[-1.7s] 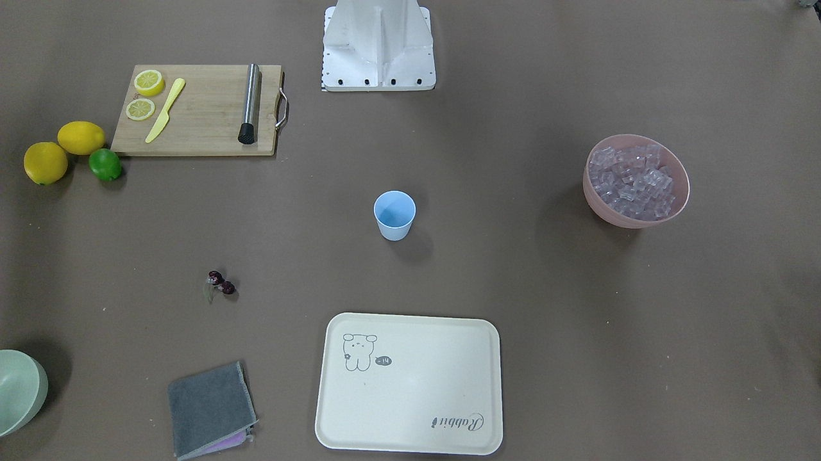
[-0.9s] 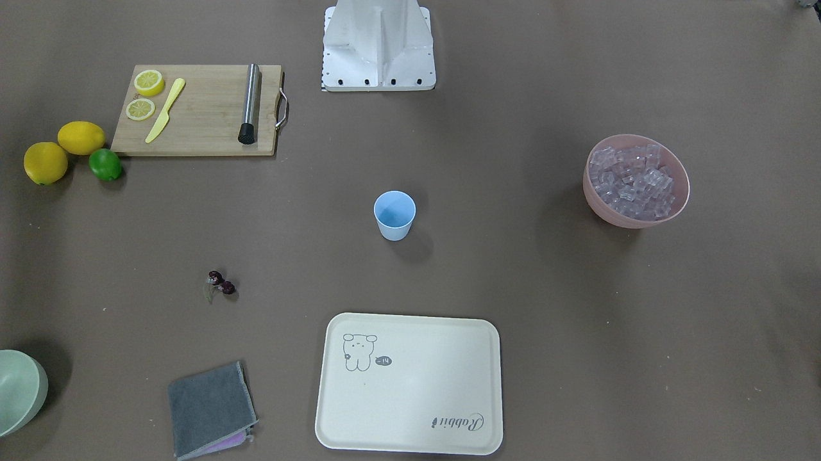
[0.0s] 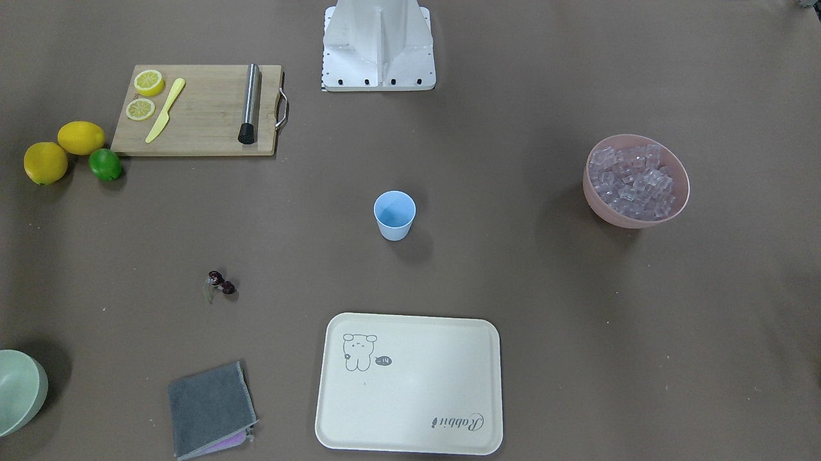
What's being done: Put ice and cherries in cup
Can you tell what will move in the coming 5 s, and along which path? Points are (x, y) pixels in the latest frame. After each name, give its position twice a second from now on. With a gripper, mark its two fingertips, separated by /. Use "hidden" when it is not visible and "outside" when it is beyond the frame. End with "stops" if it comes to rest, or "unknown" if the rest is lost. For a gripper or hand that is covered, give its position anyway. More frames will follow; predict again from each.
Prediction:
robot's left gripper: outside outside/(797, 257) (729, 261)/(676, 230) (665, 230)/(626, 198) (659, 216)/(625, 184) (658, 205)/(626, 171) (662, 195)/(631, 163) (669, 192)/(637, 161) (663, 192)/(633, 162) (659, 193)/(634, 169) (649, 187)/(633, 171)

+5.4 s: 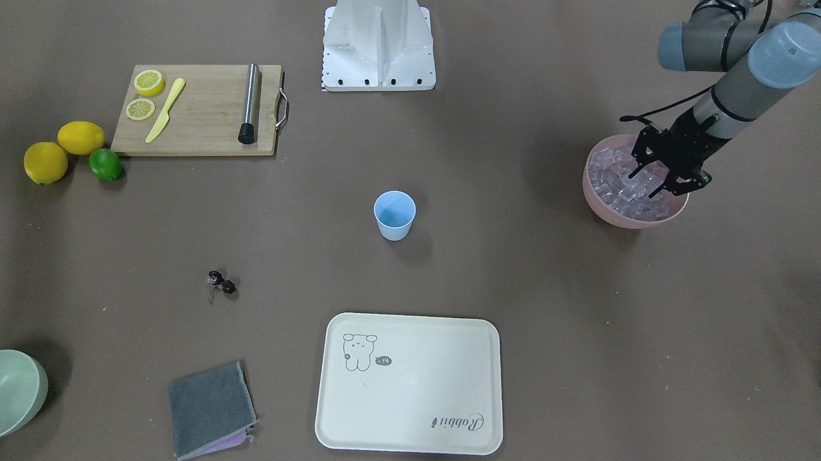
clear ice cube: (643, 183) (625, 205) (588, 217) (502, 205) (430, 202) (394, 215) (395, 211) (396, 207) (396, 207) (396, 215) (396, 218)
robot's left gripper: (650, 195)/(633, 178) (649, 222)/(628, 204) (600, 238)/(575, 218) (503, 219)/(481, 199) (434, 219)/(415, 200) (394, 236)/(377, 216) (388, 228)/(372, 209) (398, 226)/(382, 207) (402, 223)/(384, 201) (412, 223)/(385, 191) (539, 255)/(506, 219)

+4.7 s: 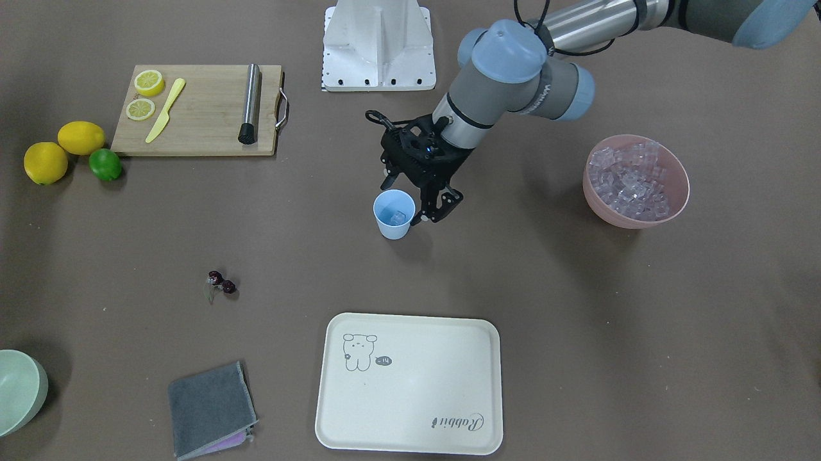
robot's left gripper: (446, 234)/(417, 199) (587, 260)/(551, 225) (651, 247)/(619, 213) (676, 231)/(646, 198) (669, 223)/(644, 191) (654, 214)/(632, 182) (651, 211)/(630, 181) (647, 210)/(628, 181) (649, 205)/(630, 178) (645, 203)/(628, 179) (639, 199)/(627, 180)

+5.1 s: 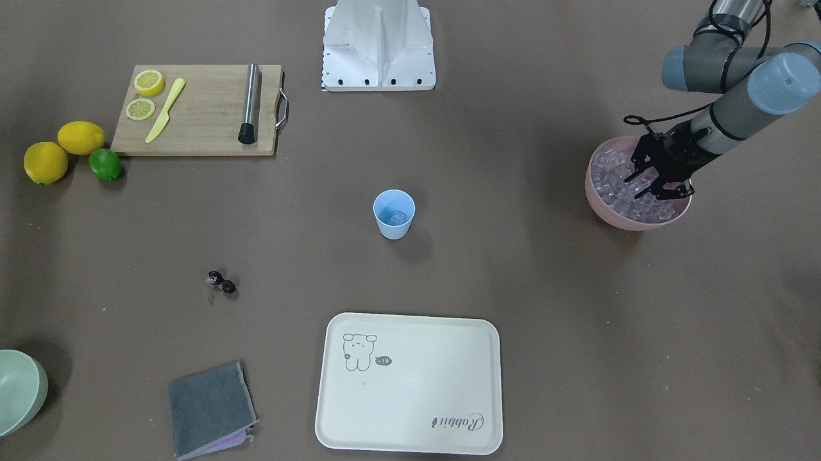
clear ice cube: (632, 187) (636, 184) (607, 195) (545, 203) (473, 196) (400, 189) (393, 196) (396, 205) (398, 214) stops
robot's left gripper: (636, 196)/(627, 183) (640, 192)/(631, 177) (616, 207)/(606, 190) (538, 224)/(526, 206) (431, 214)/(421, 198) (385, 199)/(377, 184) (389, 212)/(381, 197) (395, 219)/(386, 204) (416, 226)/(390, 187) (516, 256)/(478, 214) (631, 267)/(580, 227)

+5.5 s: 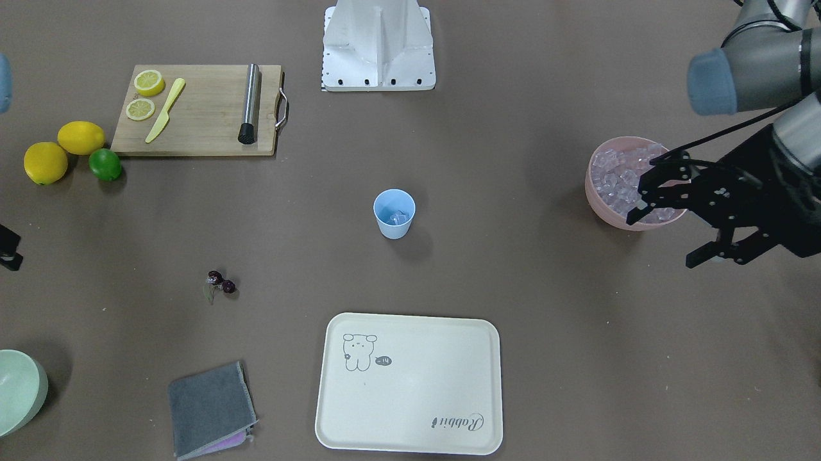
pair of dark cherries: (221, 283) (221, 283) (221, 283) (221, 283) (221, 283) (221, 283) (220, 283) (220, 282) (220, 282) (228, 275) (248, 261)
robot's left gripper: (705, 259)/(650, 219) (707, 251)/(652, 210) (706, 250)/(650, 208) (708, 252)/(652, 209) (709, 253)/(654, 211) (710, 254)/(655, 211) (714, 252)/(660, 210) (718, 251)/(665, 210) stops
robot's right gripper: (78, 269)/(14, 270) (176, 271)/(121, 270) (222, 282)/(173, 276) (232, 285)/(186, 275) (226, 295)/(185, 278) (239, 298)/(198, 280) (249, 291)/(209, 274) (242, 294)/(201, 277) (235, 297)/(202, 283) (236, 291)/(219, 285) (224, 297)/(212, 291)

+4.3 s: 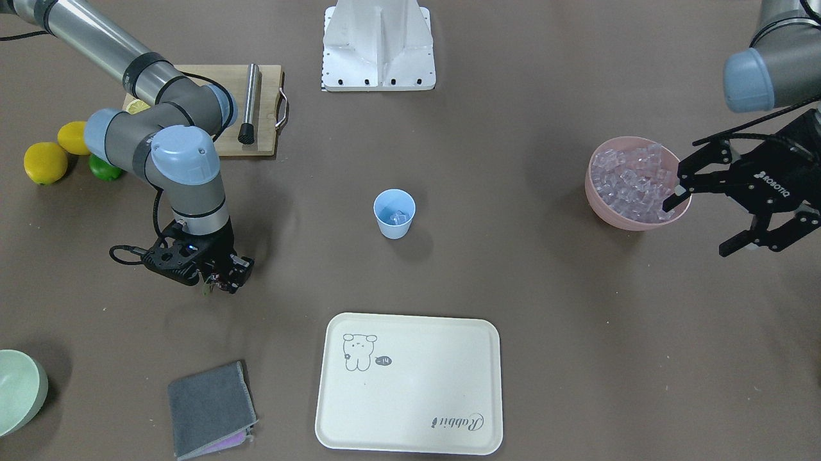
pair of dark cherries: (219, 282) (239, 268) (258, 254) (277, 240) (346, 211) (374, 206) (383, 212) stops
robot's left gripper: (719, 251)/(666, 210) (722, 254)/(668, 213) (720, 254)/(666, 213) (720, 251)/(665, 207) (725, 253)/(668, 209) (732, 258)/(673, 215) (740, 259)/(678, 215) (745, 263)/(683, 220) (775, 280)/(706, 246) outside/(795, 252) outside
robot's right gripper: (235, 294)/(212, 285) (230, 293)/(218, 287) (222, 292)/(209, 286) (278, 254)/(264, 252) (362, 216)/(348, 216) (396, 210)/(382, 211) (405, 212)/(387, 213) (414, 198)/(368, 202) (300, 223)/(245, 220) (85, 261)/(17, 256) outside

